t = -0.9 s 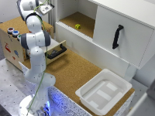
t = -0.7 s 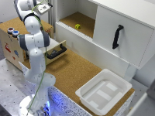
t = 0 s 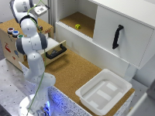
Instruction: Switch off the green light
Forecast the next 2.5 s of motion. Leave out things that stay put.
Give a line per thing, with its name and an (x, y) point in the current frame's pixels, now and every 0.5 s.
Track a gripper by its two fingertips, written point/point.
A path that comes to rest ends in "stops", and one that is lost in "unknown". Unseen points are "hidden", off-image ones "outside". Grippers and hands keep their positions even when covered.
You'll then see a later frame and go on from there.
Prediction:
gripper: (36, 21)/(30, 25) (32, 25)/(25, 28) (26, 26)/(18, 30) (23, 26)/(17, 29) (20, 28)/(18, 29) (19, 30)/(19, 30)

